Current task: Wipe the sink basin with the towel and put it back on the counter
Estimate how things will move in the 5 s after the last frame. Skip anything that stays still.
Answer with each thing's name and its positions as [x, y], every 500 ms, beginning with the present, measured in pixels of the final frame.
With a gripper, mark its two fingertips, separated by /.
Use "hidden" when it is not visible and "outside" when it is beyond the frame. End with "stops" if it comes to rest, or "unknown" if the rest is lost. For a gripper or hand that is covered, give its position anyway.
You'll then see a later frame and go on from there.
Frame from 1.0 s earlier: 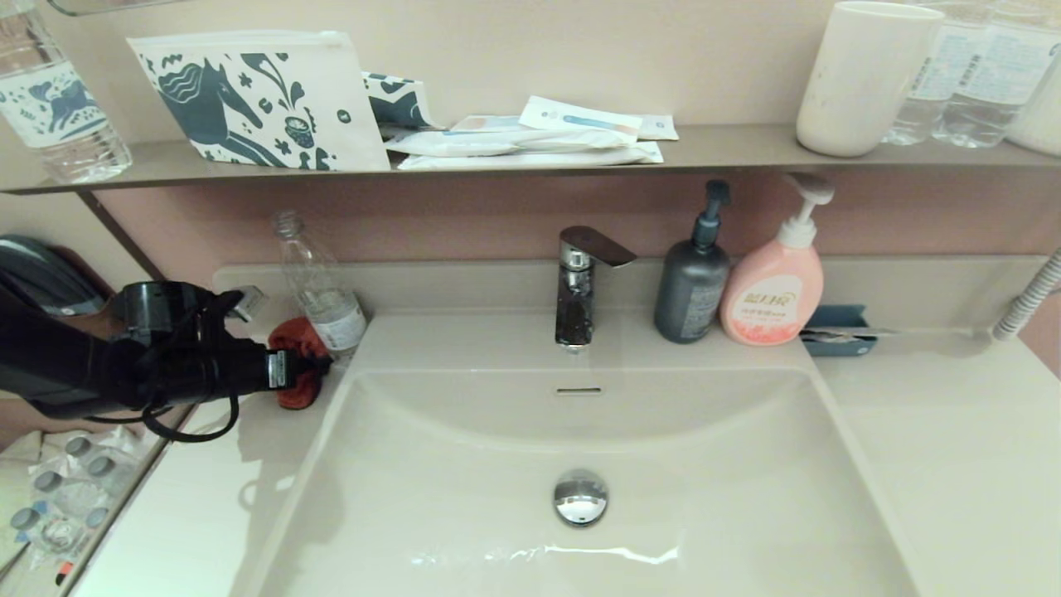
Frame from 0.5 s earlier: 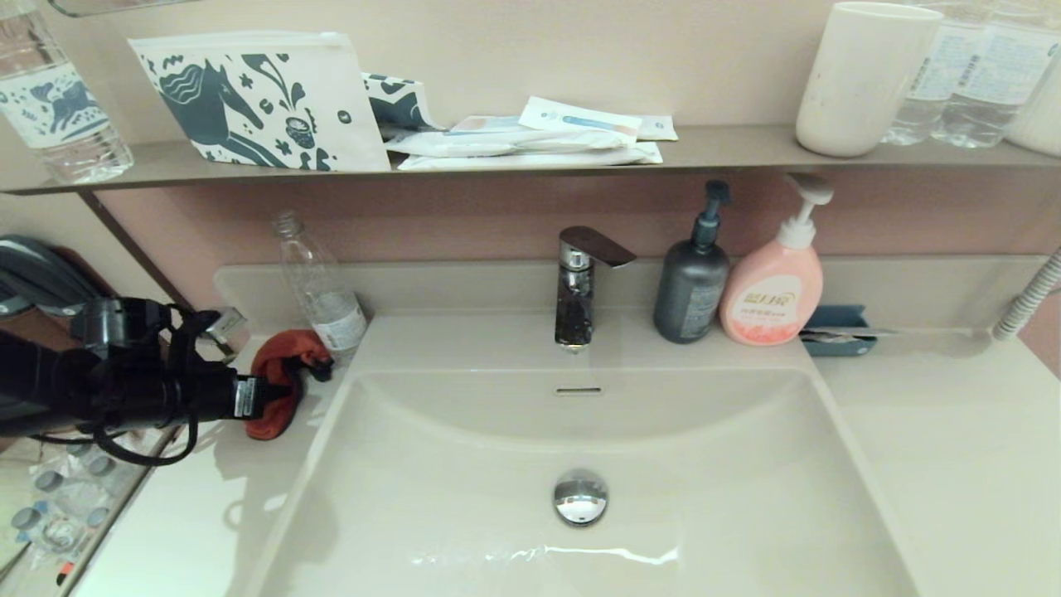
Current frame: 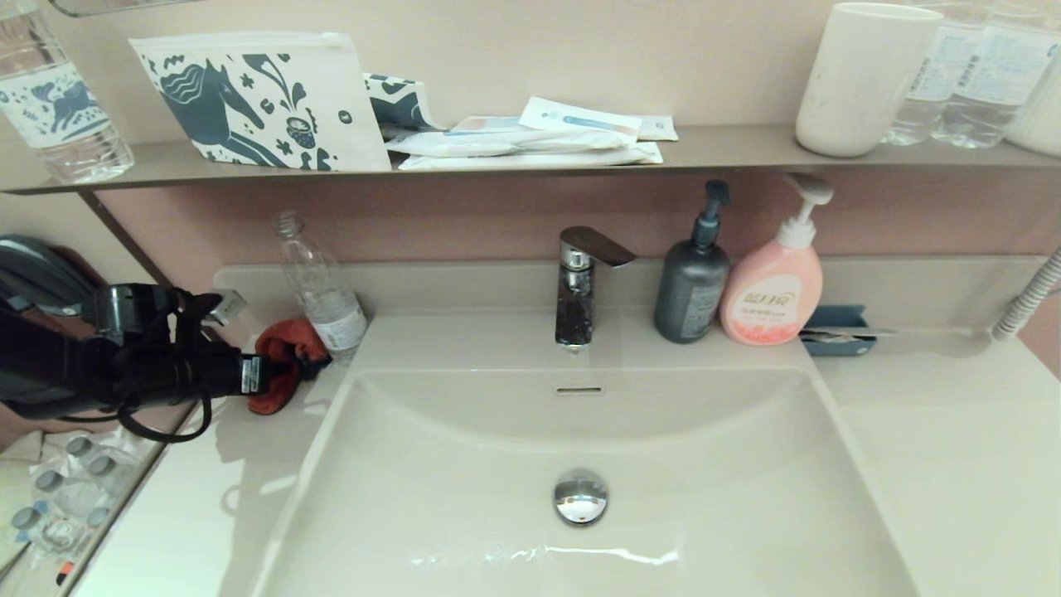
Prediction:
red towel: [285, 362] [283, 360] [271, 376] [251, 416] [237, 455] [244, 462] [265, 436] [261, 420] [235, 418] [226, 413] [234, 405]
robot's left gripper: [284, 370]/[286, 370] [287, 361]/[289, 361] [266, 400]/[267, 401] [240, 458]/[242, 458] [224, 502]/[226, 502] [236, 498]/[238, 498] [276, 435]/[279, 434] [261, 387]/[263, 387] [230, 401]/[233, 401] [211, 391]/[214, 392] [229, 379]/[232, 379]

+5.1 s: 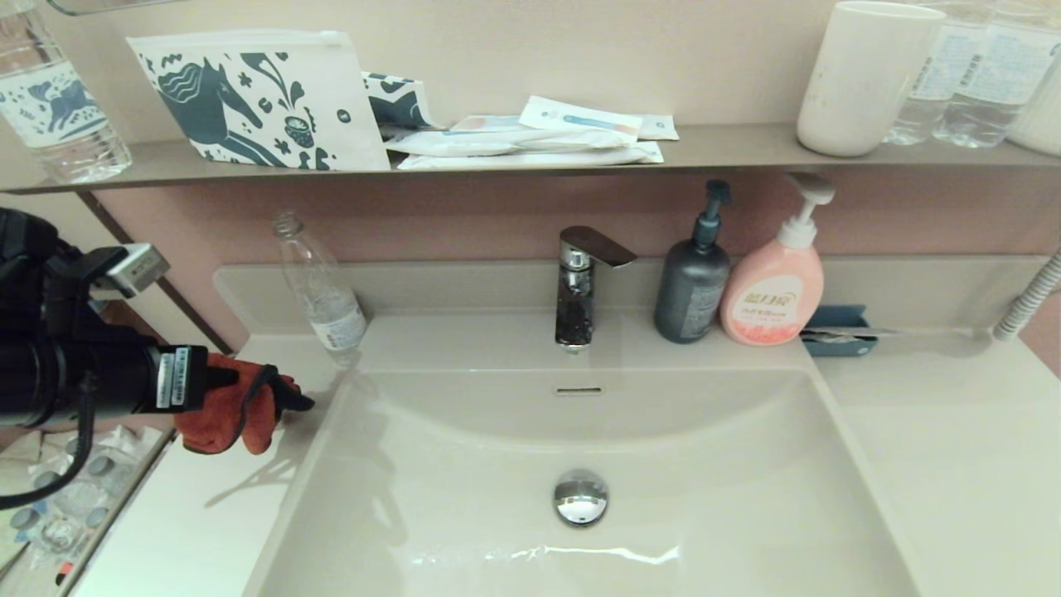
red towel: [235, 403] [285, 431] stops
robot's left gripper: [230, 378]/[233, 378] [202, 375]/[253, 376] [187, 397]/[248, 398] [217, 400]/[218, 400] [190, 429]/[192, 428] [78, 531]/[80, 531] outside outside outside outside outside

